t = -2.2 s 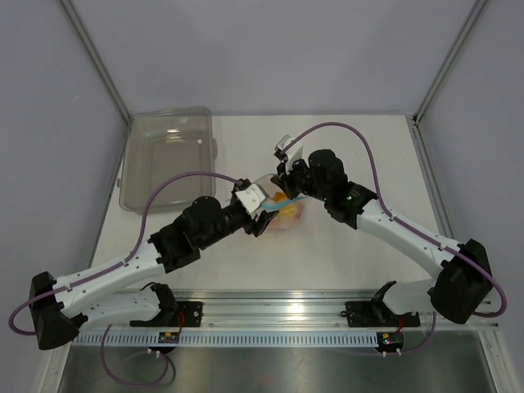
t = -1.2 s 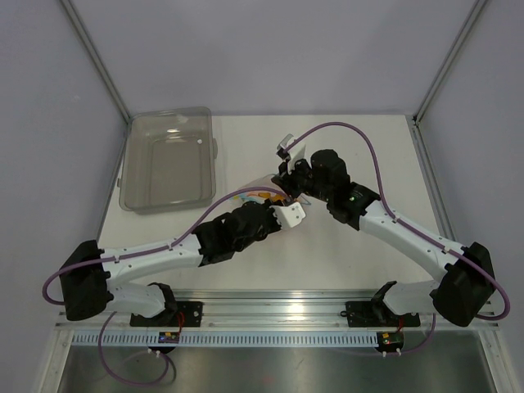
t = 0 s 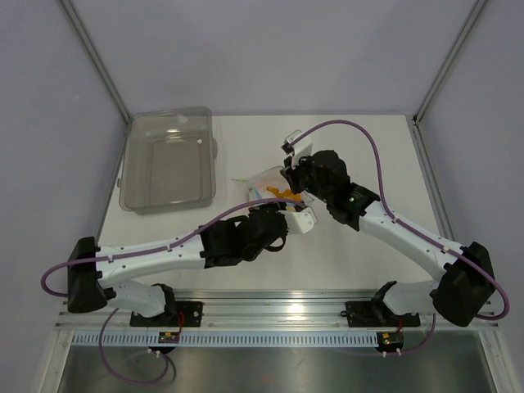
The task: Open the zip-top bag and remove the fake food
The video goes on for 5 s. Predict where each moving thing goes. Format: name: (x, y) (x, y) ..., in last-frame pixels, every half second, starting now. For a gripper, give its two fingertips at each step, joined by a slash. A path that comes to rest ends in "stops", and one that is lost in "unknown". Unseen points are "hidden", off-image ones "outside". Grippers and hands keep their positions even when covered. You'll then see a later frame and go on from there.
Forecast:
clear zip-top bag with blue seal: (278, 195) (278, 195) (278, 197) (278, 198) (280, 201) (291, 200) (306, 191) (305, 188) stops
yellow toy fruit: hidden hidden hidden hidden hidden hidden (314, 207) (312, 203) (311, 199) (307, 200) (302, 210)
round toy orange: hidden hidden hidden hidden hidden hidden (296, 214) hidden hidden hidden (314, 167)
toy peach: hidden hidden hidden hidden hidden (295, 228) (309, 219) hidden hidden hidden (324, 182)
knobbly orange-brown toy food: (283, 194) (283, 195) (283, 195) (284, 195) (285, 196) hidden hidden hidden hidden (319, 200) hidden
purple toy food: hidden (301, 210) (301, 212) hidden hidden (309, 224) (324, 218) hidden hidden hidden (338, 192)
robot's left gripper: (270, 204)/(275, 215) (262, 198)/(270, 211) (267, 205)/(274, 218) (271, 207)/(272, 210) (273, 216)/(273, 216) (278, 208)/(278, 208) (304, 182)/(304, 182) (298, 188)/(298, 188) (283, 189)/(297, 202) (238, 178)/(266, 185) (227, 183)/(257, 189)
robot's right gripper: (282, 171)/(282, 171) (279, 173)/(279, 173) (280, 173)/(280, 173) (279, 175)/(279, 175) (281, 172)/(281, 172) (291, 169)/(291, 169) (343, 149)/(343, 149) (322, 153)/(322, 153) (310, 163)/(310, 163) (289, 179)/(289, 179) (277, 188)/(277, 188)

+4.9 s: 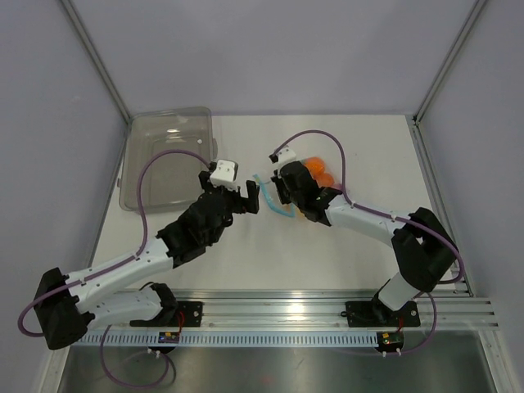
clear zip-top bag with blue seal: (305, 188) (299, 189) (298, 189) (296, 190) (296, 190) stops
yellow toy fruit: (302, 210) hidden hidden (292, 211) (291, 211) (291, 211) (290, 211) stops
round toy orange: (314, 167) (311, 170) (309, 171) (307, 172) (307, 172) (306, 172) (305, 173) (304, 174) (313, 173) (318, 177) (316, 177)
toy peach: (325, 181) (320, 185) (318, 186) (316, 187) (316, 187) (316, 187) (314, 187) (312, 188) (319, 189) stops
purple toy food: (340, 191) (333, 196) (330, 198) (328, 199) (328, 199) (328, 199) hidden hidden hidden hidden hidden
robot's left gripper: (227, 180)/(257, 186) (226, 195)/(254, 199) (238, 196)/(261, 202) (248, 191)/(270, 201) (247, 189)/(269, 198) (251, 190)/(270, 199) (255, 192)/(274, 201) (258, 190)/(276, 199) (261, 191)/(280, 199) (271, 198)/(278, 201) (268, 199)/(276, 202)
robot's right gripper: (281, 187)/(281, 187) (273, 186)/(273, 186) (275, 184)/(275, 184) (274, 184)/(275, 183) (271, 185)/(276, 183) (272, 186)/(273, 185) (270, 186)/(270, 186) (270, 188)/(270, 188) (279, 190)/(279, 190) (273, 195)/(273, 195) (271, 193)/(271, 193)

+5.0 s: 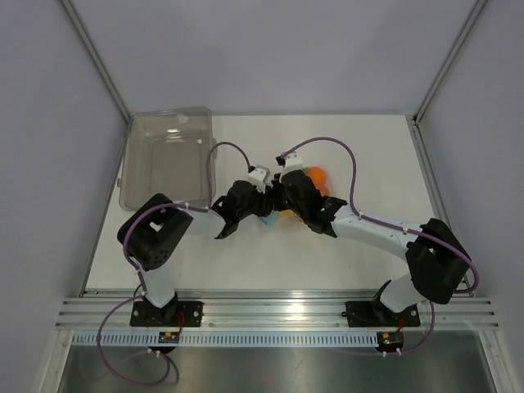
clear zip-top bag with blue seal: (295, 194) (294, 194) (293, 193) (293, 193) (296, 192) (303, 191) stops
white toy radish with green leaves: (292, 182) hidden hidden hidden hidden hidden hidden hidden hidden hidden (282, 191)
round toy orange: (316, 177) (314, 178) (314, 178) (318, 179) (321, 178) (327, 176) (328, 175) stops
toy peach: (320, 193) hidden hidden hidden (322, 191) (329, 189) (331, 188) stops
robot's left gripper: (268, 199)/(276, 202) (259, 197)/(276, 201) (265, 195)/(281, 197) (273, 192)/(283, 193) (272, 197)/(280, 197) (269, 194)/(278, 194) (268, 193)/(282, 193) (268, 192)/(284, 192) (272, 194)/(288, 195) (275, 195)/(286, 196) (271, 198)/(282, 198)
robot's right gripper: (271, 193)/(271, 193) (267, 194)/(267, 194) (267, 190)/(267, 190) (269, 190)/(269, 190) (273, 189)/(273, 189) (281, 188)/(281, 188) (281, 188)/(281, 188) (279, 186)/(279, 186) (281, 184)/(281, 184) (280, 185)/(280, 185) (284, 183)/(284, 183)

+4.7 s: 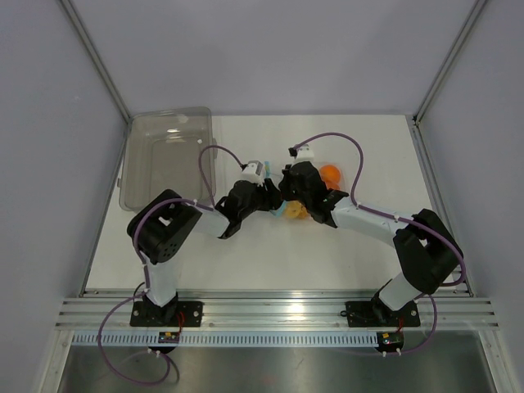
white toy radish with green leaves: hidden (282, 191) (277, 193) (270, 196) (248, 188) (213, 171) (184, 151) (168, 146) (167, 152) (176, 171) (177, 173)
yellow toy fruit: (293, 209) (296, 207) (298, 205) stops
round toy orange: (330, 175) (332, 174) (336, 171) stops
toy peach: (332, 188) (334, 187) (338, 184) stops
knobbly orange-brown toy food: (304, 210) (307, 209) (310, 207) (313, 205) stops
robot's left gripper: (274, 195)/(285, 195) (269, 202)/(280, 202) (261, 212)/(272, 213) (251, 210)/(263, 210) (231, 206)/(243, 206) (203, 191)/(214, 186) (175, 174)/(185, 165) (163, 165)/(173, 156) (161, 169)/(171, 159) (154, 173)/(171, 154) (164, 181)/(180, 163)
robot's right gripper: (281, 185)/(281, 185) (286, 183)/(286, 183) (290, 181)/(290, 181) (295, 179)/(295, 179) (296, 179)/(296, 179) (296, 179)/(296, 179) (295, 179)/(295, 179) (293, 180)/(293, 180) stops

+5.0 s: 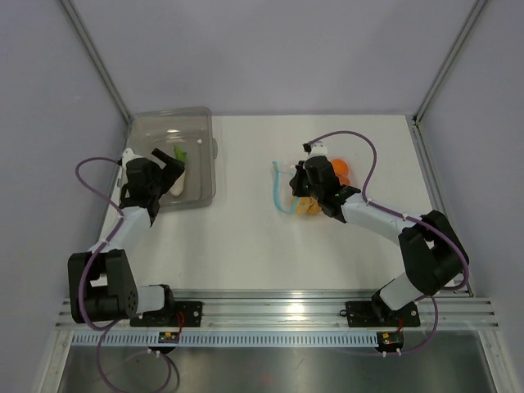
clear zip-top bag with blue seal: (313, 186) (312, 187) (304, 191) (298, 193) (297, 193) (297, 193) (297, 193) (298, 193) (299, 192) (307, 188) (311, 186)
yellow toy fruit: (301, 205) (300, 205) (289, 205) (280, 204) (280, 204) (280, 204) (281, 202) hidden hidden (282, 193) (265, 188)
round toy orange: (338, 169) (337, 169) (329, 171) (323, 173) (322, 174) (322, 174) (322, 174) (322, 174) (323, 173) (333, 170) (336, 170)
toy peach: (341, 183) (340, 183) (333, 185) (327, 188) (326, 188) (325, 188) (325, 188) (326, 188) (327, 188) (334, 184) (337, 183)
knobbly orange-brown toy food: (314, 207) (314, 208) (309, 210) (304, 212) (303, 213) (303, 213) (303, 213) (303, 212) (304, 211) (309, 208) (311, 206)
robot's left gripper: (166, 181)/(183, 163) (214, 186)/(233, 177) (234, 192)/(253, 188) (248, 201)/(261, 198) (261, 200)/(273, 199) (266, 198)/(280, 198) (269, 201)/(285, 201) (273, 204)/(286, 205) (275, 203)/(285, 204) (274, 198)/(285, 199) (259, 194)/(269, 193)
robot's right gripper: (292, 183)/(292, 183) (293, 184)/(293, 184) (283, 188)/(283, 188) (278, 189)/(278, 189) (278, 190)/(278, 190) (277, 190)/(277, 190) (277, 190)/(277, 190) (278, 189)/(278, 189) (281, 187)/(281, 187) (293, 184)/(293, 184) (296, 182)/(296, 182)

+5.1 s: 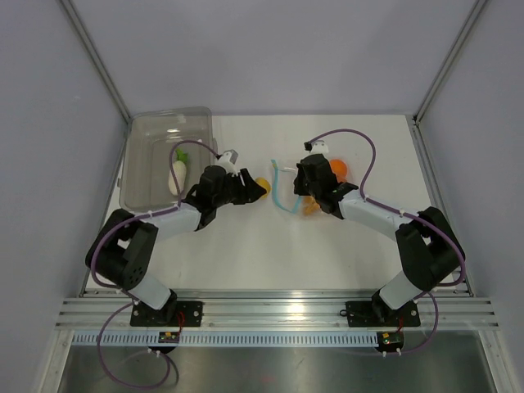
clear zip-top bag with blue seal: (311, 186) (311, 186) (311, 186) (311, 186) (311, 186) (311, 186) (309, 186) (308, 185) (304, 187) (299, 191) (293, 194)
yellow toy fruit: (261, 187) (216, 179) (191, 180) (192, 190) (190, 193) (189, 194) (190, 194) hidden hidden hidden (186, 196)
knobbly orange-brown toy food: (311, 205) (311, 205) (311, 205) (311, 205) (311, 205) (311, 205) (311, 205) (311, 204) (308, 206) (303, 209) (298, 212)
robot's left gripper: (253, 191)/(264, 190) (213, 181)/(223, 177) (181, 190)/(189, 181) (181, 195)/(192, 181) (180, 192)/(194, 178) (185, 189)/(199, 177) (182, 188)/(197, 176) (194, 189)/(210, 181) (215, 189)/(228, 186) (242, 196)/(255, 195) (249, 196)/(262, 195)
robot's right gripper: (296, 182)/(296, 182) (296, 182)/(296, 182) (296, 182)/(296, 182) (296, 182)/(296, 182) (295, 182)/(295, 182) (293, 183)/(293, 183) (291, 181)/(291, 181) (291, 180)/(291, 180) (289, 181)/(289, 181) (280, 187)/(280, 187) (274, 188)/(275, 188)

